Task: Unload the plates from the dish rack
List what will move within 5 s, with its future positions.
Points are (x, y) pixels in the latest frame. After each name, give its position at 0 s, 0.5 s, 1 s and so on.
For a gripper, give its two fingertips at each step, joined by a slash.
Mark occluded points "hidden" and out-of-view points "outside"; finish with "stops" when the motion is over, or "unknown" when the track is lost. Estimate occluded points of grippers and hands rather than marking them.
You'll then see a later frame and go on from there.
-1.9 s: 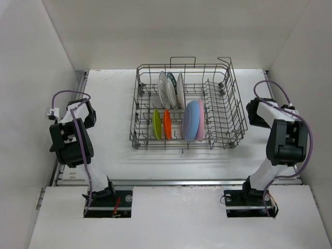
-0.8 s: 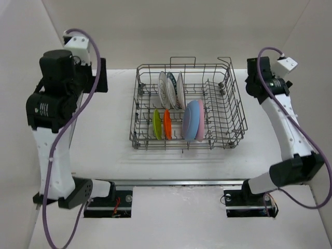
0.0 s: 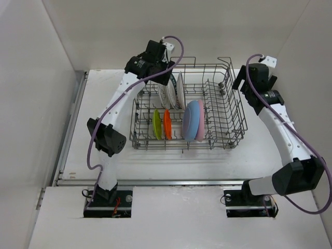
white plate with thin dark rings: (163, 90) (163, 90) (163, 90) (163, 90) (163, 90) (162, 86) (156, 77) (134, 69) (115, 80) (112, 102) (114, 110)
robot's left gripper: (154, 76)/(166, 81) (157, 79)/(167, 83) (149, 71)/(165, 75) (145, 79)/(160, 83) (157, 87)/(161, 87) (156, 83)/(159, 84) (147, 74)/(149, 74) (128, 63)/(130, 63) (101, 77)/(102, 77) (96, 104)/(98, 104) (99, 116)/(104, 113)
robot's right gripper: (240, 83)/(259, 90) (231, 86)/(249, 91) (229, 83)/(247, 87) (228, 84)/(246, 88) (228, 84)/(246, 89) (228, 85)/(246, 89) (230, 77)/(249, 81) (230, 72)/(249, 75) (205, 69)/(224, 68) (190, 76)/(206, 73) (185, 80)/(199, 80)

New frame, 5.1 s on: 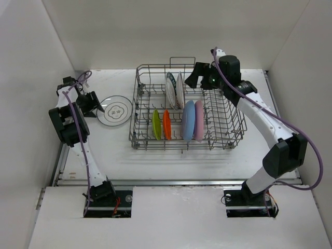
white plate with green lettered rim: (172, 90) (172, 90) (172, 90) (171, 90) (168, 85) (160, 71) (131, 71) (112, 101) (116, 111) (120, 112) (120, 112)
robot's left gripper: (96, 116)/(104, 111) (94, 84)/(112, 82) (153, 80)/(171, 86) (162, 87)/(168, 88) (161, 81)/(162, 81) (153, 67)/(155, 67) (105, 61)/(107, 60) (101, 103)/(102, 102) (99, 111)/(106, 109) (90, 106)/(107, 103) (101, 79)/(121, 80)
robot's right gripper: (185, 81)/(200, 82) (187, 82)/(203, 83) (193, 85)/(209, 87) (206, 85)/(224, 87) (208, 86)/(226, 89) (208, 86)/(226, 89) (199, 89)/(216, 89) (180, 89)/(195, 88) (172, 88)/(183, 87) (177, 87)/(179, 86) (174, 73)/(175, 72)

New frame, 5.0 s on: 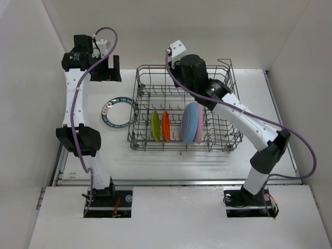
white plate with orange sunburst: hidden (162, 102) (156, 100) (148, 102) (122, 90) (105, 97) (114, 107) (118, 111) stops
robot's left gripper: (102, 80)/(121, 80) (118, 79)/(133, 79) (133, 92)/(144, 91) (136, 94)/(137, 93) (105, 82)/(106, 81) (90, 96)/(91, 95) (100, 111)/(106, 108) (96, 114)/(111, 111) (89, 104)/(107, 102) (84, 101)/(103, 99) (89, 107)/(108, 105)
robot's right gripper: (173, 72)/(174, 71) (156, 114)/(156, 114) (149, 113)/(149, 113) (144, 116)/(153, 103) (146, 101)/(162, 89) (175, 74)/(196, 71) (187, 97)/(205, 97) (200, 103)/(218, 105) (208, 125)/(214, 125) (201, 131)/(206, 130) (202, 129)/(209, 129)

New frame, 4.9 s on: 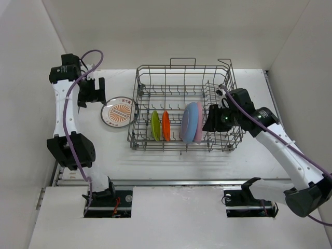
pink plate: (197, 122) (197, 122) (196, 122) (200, 116) (236, 98) (220, 119) (219, 123) (219, 122) (225, 95) (252, 85) (262, 125)
robot's left gripper: (87, 106)/(106, 104) (103, 107)/(121, 107) (123, 111)/(138, 110) (137, 113)/(138, 113) stops
robot's right gripper: (203, 129)/(209, 129) (200, 130)/(206, 130) (196, 124)/(196, 124) (203, 110)/(204, 110) (223, 72)/(223, 72) (232, 82)/(234, 82) (210, 102)/(223, 103) (206, 127)/(209, 127) (211, 89)/(212, 89) (249, 67)/(249, 67) (255, 122)/(255, 122)

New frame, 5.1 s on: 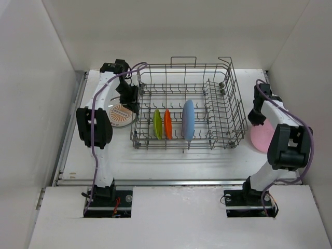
blue plate: (188, 120) (188, 120) (188, 120) (188, 119) (190, 110) (207, 84) (236, 83) (271, 119) (267, 129) stops
small orange plate: (168, 124) (168, 124) (168, 124) (169, 123) (172, 122) (173, 120) (172, 120) (172, 119) (172, 115) stops
small lime green plate: (158, 124) (158, 124) (158, 124) (159, 124) (162, 123) (162, 121) (162, 121) (162, 120) (162, 114) stops
grey wire dish rack: (188, 105) (188, 105) (188, 105) (188, 105) (190, 103) (190, 101) (190, 101) (191, 101) (192, 98) stops
robot's left gripper: (136, 112)/(137, 112) (134, 112)/(137, 112) (127, 108)/(135, 109) (115, 107)/(130, 111) (106, 120)/(124, 125) (106, 116)/(124, 121) (122, 109)/(138, 114) (135, 109)/(142, 112) (139, 102)/(144, 104) (137, 100)/(143, 103) (135, 81)/(150, 88)
robot's right gripper: (254, 124)/(254, 124) (244, 115)/(252, 121) (237, 81)/(254, 86) (183, 110)/(193, 108) (186, 110)/(187, 110) (194, 78)/(195, 78) (229, 69)/(230, 69) (271, 97)/(271, 97) (256, 115)/(256, 115) (249, 109)/(260, 119) (247, 80)/(261, 91)

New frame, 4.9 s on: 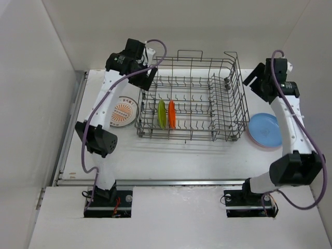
small orange plate: (172, 115) (172, 115) (171, 116) (170, 118) (167, 103) (173, 101) (160, 154) (150, 164) (155, 161) (155, 158) (153, 161)
small lime green plate: (162, 114) (162, 114) (161, 115) (160, 116) (160, 117) (160, 117) (161, 109) (160, 103) stops
grey wire dish rack: (192, 98) (192, 98) (192, 99) (191, 101) (191, 103) (191, 103) (192, 97) (191, 91) (191, 91) (191, 91) (192, 88)
robot's left gripper: (132, 82)/(147, 89) (167, 101)/(177, 110) (169, 107)/(171, 108) (168, 108)/(170, 109) (166, 93)/(168, 94) (164, 88)/(165, 89) (160, 139)/(160, 140) (150, 149)/(151, 150) (153, 145)/(154, 147) (153, 132)/(157, 137) (161, 105)/(169, 109)
robot's right gripper: (247, 83)/(260, 94) (239, 87)/(253, 96) (235, 94)/(250, 102) (235, 97)/(247, 102) (237, 92)/(246, 95) (236, 92)/(245, 95) (240, 87)/(240, 87) (239, 81)/(239, 81) (238, 82)/(239, 82) (238, 81)/(239, 81) (232, 66)/(242, 67)

